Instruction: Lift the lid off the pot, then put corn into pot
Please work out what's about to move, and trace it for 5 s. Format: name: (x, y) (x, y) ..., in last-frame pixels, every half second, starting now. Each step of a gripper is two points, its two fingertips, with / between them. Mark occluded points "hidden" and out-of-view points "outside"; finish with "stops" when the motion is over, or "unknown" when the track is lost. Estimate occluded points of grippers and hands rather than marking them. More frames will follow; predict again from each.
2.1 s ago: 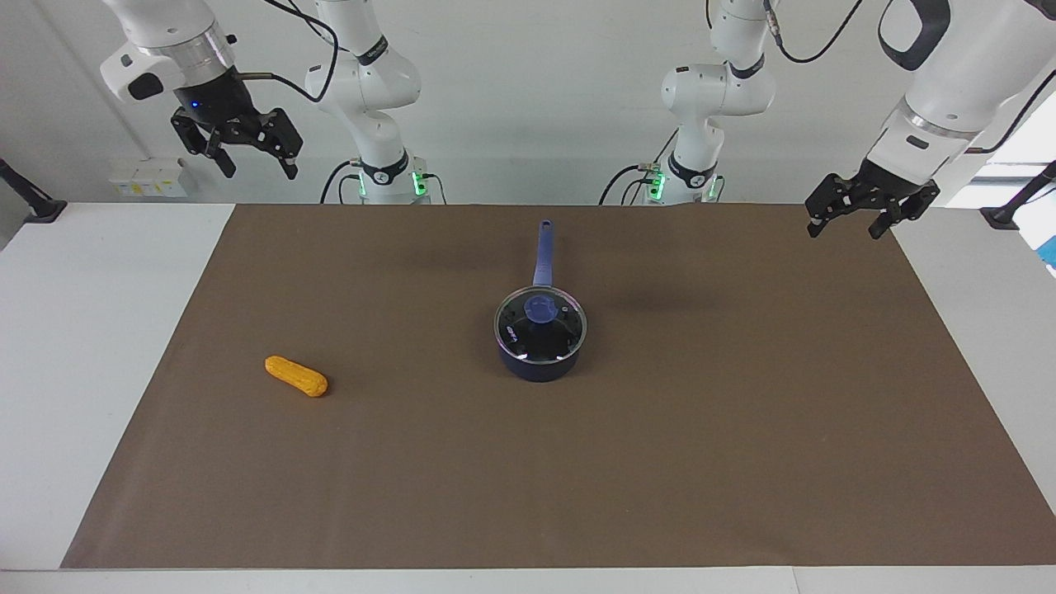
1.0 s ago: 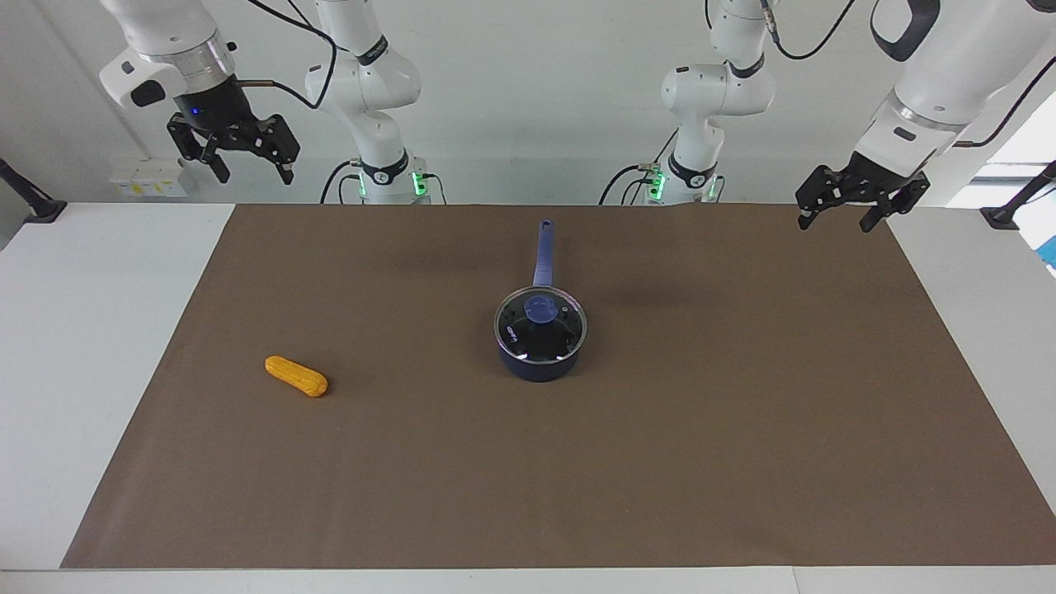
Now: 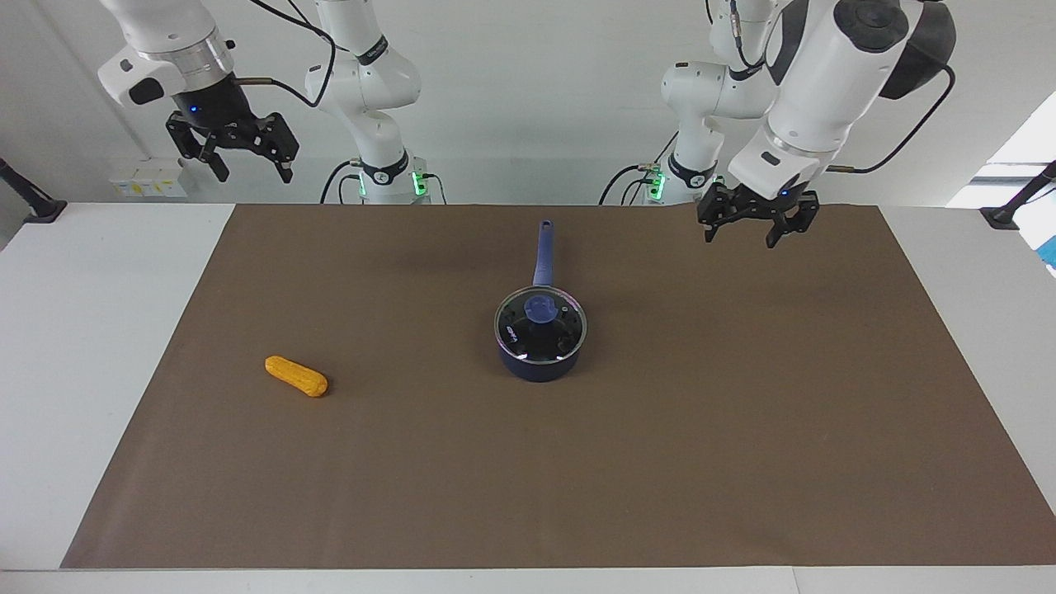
yellow corn cob: (295, 376) (295, 376) (295, 376) (295, 376) (297, 376) (299, 374) (282, 346) (281, 292) (324, 265) (368, 264) (434, 281)
glass lid with blue knob: (540, 323) (540, 323) (540, 323) (540, 323) (539, 323) (537, 324) (543, 324) (592, 327) (670, 339) (701, 341) (733, 337)
robot's left gripper: (664, 246)/(719, 253) (597, 265)/(650, 270) (540, 290)/(588, 288) (511, 306)/(557, 301) (514, 313)/(554, 309) (521, 315)/(550, 312) (532, 310)/(560, 307) (575, 310)/(603, 303) (655, 328)/(681, 317) (718, 331)/(743, 323) (746, 331)/(770, 326)
robot's right gripper: (223, 183)/(283, 182) (235, 263)/(294, 255) (264, 361)/(311, 333) (270, 384)/(302, 348) (282, 388)/(311, 354) (290, 379)/(304, 366) (261, 336)/(280, 328) (251, 275)/(273, 271) (306, 256)/(327, 255) (408, 266)/(428, 267) (466, 281)/(485, 283)

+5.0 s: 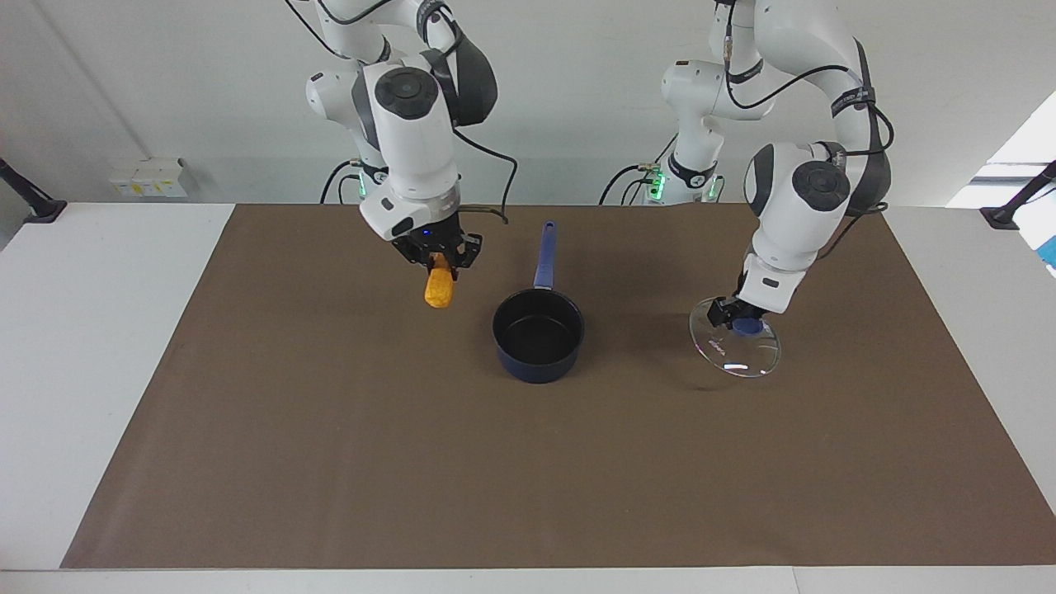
yellow corn cob: (439, 282) (519, 311) (541, 332) (537, 334) (533, 337) (538, 339) (551, 342) stops
glass lid with blue knob: (736, 337) (784, 335) stops
robot's left gripper: (749, 331)/(773, 326) (774, 327)/(813, 322) (744, 341)/(789, 335) (738, 339)/(786, 339) (808, 320)/(854, 320) (827, 291)/(876, 293) (826, 266)/(876, 269) (816, 239)/(869, 242) (826, 218)/(882, 220) (818, 212)/(874, 215) (820, 204)/(878, 208)
robot's right gripper: (469, 282)/(487, 283) (519, 311)/(537, 313) (532, 327)/(550, 329) (529, 328)/(546, 329) (521, 328)/(551, 330) (508, 320)/(554, 324) (423, 280)/(475, 280) (313, 249)/(369, 247) (255, 202)/(314, 201) (248, 177)/(307, 176) (229, 176)/(291, 176)

